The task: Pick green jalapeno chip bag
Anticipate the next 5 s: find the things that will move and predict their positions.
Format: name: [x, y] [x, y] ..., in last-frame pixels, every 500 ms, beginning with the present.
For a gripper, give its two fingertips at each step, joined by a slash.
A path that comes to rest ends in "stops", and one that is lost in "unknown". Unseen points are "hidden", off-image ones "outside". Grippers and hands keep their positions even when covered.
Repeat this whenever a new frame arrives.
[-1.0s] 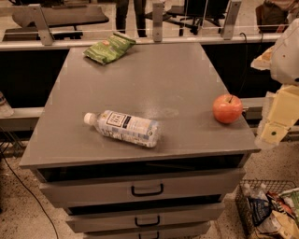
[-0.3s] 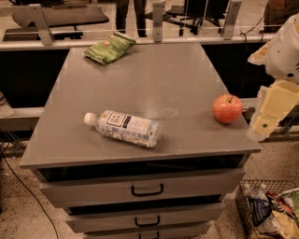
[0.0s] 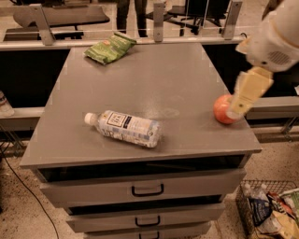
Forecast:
robot gripper with yellow fingers: [232, 116]/[237, 49] [193, 90]/[205, 37] [171, 74]/[188, 29] [160, 67]/[180, 26] [150, 65]/[171, 28] [138, 63]/[161, 30] [126, 60]/[149, 32] [117, 61]/[139, 34] [107, 60]/[129, 36] [101, 60]/[122, 37] [97, 58]/[117, 36]

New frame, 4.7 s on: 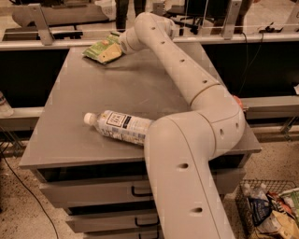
green jalapeno chip bag: [108, 48] [107, 48] [106, 49] [106, 49] [105, 49] [102, 49] [102, 47] [102, 39] [104, 29] [104, 19] [100, 14]
robot gripper with yellow fingers: [100, 59]/[120, 37] [96, 57]/[115, 36] [92, 58]/[111, 36] [88, 60]/[107, 37] [87, 62]/[105, 38] [92, 61]/[102, 45] [98, 58]/[103, 49] [103, 45]/[106, 38] [107, 35]/[110, 28] [111, 27]/[113, 20] [112, 21]/[115, 14]

